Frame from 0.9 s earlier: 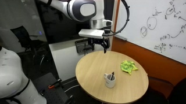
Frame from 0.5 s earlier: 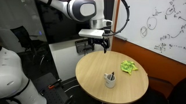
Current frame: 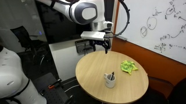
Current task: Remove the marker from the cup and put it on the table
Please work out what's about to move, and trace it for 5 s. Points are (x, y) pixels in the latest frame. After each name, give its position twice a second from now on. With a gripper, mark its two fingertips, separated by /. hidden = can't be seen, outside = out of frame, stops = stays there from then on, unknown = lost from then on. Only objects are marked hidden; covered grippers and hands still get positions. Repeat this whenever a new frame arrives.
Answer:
black and white marker: (111, 78) (111, 78) (111, 78) (111, 78) (111, 78) (111, 78) (111, 78) (111, 78) (111, 78) (110, 77) (111, 74)
gripper: (106, 53)/(96, 51) (107, 65)/(98, 62) (114, 71)/(106, 68) (114, 74)/(107, 71) (113, 76)/(110, 74) (112, 77)/(109, 75) (112, 79)/(110, 77) (114, 79)/(109, 75) (112, 78)/(110, 77) (112, 78)/(111, 76) (114, 73)/(112, 72)

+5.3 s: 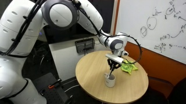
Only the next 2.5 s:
black and white marker: (111, 72) (103, 69) (97, 68) (95, 71) (96, 73) (96, 73)
gripper: (113, 71)/(111, 70) (105, 64)/(104, 63) (99, 67)/(97, 67) (96, 70)/(94, 69) (100, 68)/(95, 66) (106, 61)/(99, 59)

